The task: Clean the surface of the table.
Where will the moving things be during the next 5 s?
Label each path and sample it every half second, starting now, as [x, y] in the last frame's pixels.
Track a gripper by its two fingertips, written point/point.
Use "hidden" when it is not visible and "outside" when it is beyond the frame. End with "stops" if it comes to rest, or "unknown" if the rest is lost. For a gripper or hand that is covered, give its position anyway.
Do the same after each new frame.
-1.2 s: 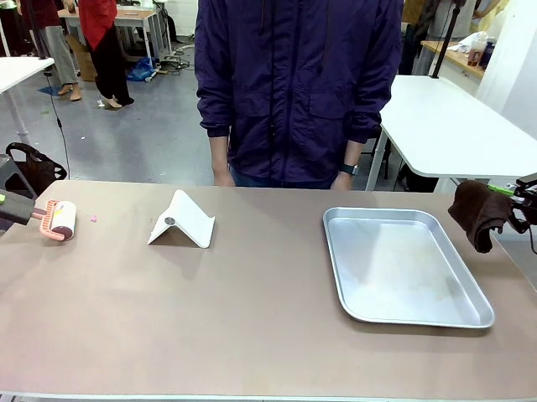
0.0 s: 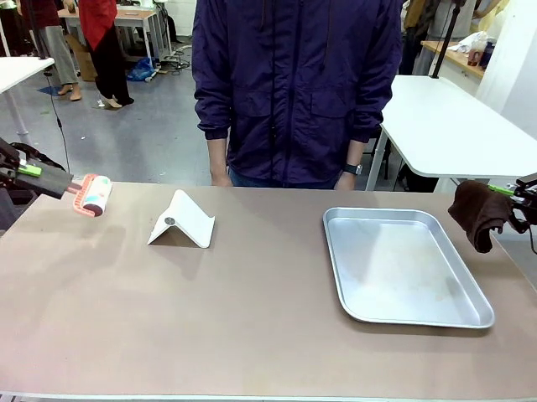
lint roller with black handle: [65, 186] [44, 178] [19, 220] [15, 228] [16, 227] [17, 226] [57, 192] [123, 167] [176, 183] [186, 199] [188, 200]
brown cloth: [480, 213] [480, 213] [480, 213] [480, 213] [480, 213] [480, 213] [424, 196] [338, 202] [290, 238] [290, 254] [290, 256]
robot's left gripper: [39, 174]/[36, 180] outside outside outside outside outside outside [107, 141]/[104, 150] [159, 167]/[152, 172] [175, 177]/[167, 181] [175, 177]/[167, 182]
robot's right gripper: [488, 194]/[490, 190] [488, 194]/[490, 190] [488, 194]/[490, 190] [488, 194]/[490, 190] [488, 194]/[490, 190] [487, 194]/[490, 190] [435, 172]/[436, 167] [327, 183]/[327, 178] [288, 222]/[287, 218] [288, 238]/[287, 234] [288, 238]/[287, 234]

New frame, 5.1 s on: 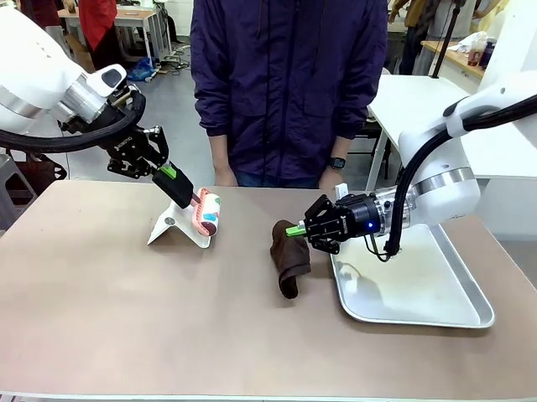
brown cloth: [290, 256] [282, 258] [274, 259] [274, 260] [276, 261] [279, 263] [287, 265] [296, 268] [303, 270] stops
robot's left gripper: [175, 178]/[167, 182] [175, 184]/[168, 188] [175, 186]/[168, 191] [179, 186]/[168, 193] [180, 184]/[160, 195] [180, 169]/[148, 186] [165, 169]/[133, 188] [133, 178]/[105, 202] [122, 177]/[100, 201] [46, 159]/[62, 189] [13, 180]/[45, 209]
robot's right gripper: [288, 238]/[287, 234] [275, 237]/[274, 234] [272, 239]/[271, 235] [273, 243]/[270, 233] [275, 247]/[269, 226] [282, 251]/[272, 216] [306, 252]/[294, 218] [327, 249]/[313, 219] [351, 242]/[338, 210] [385, 221]/[410, 178] [411, 220]/[445, 179]

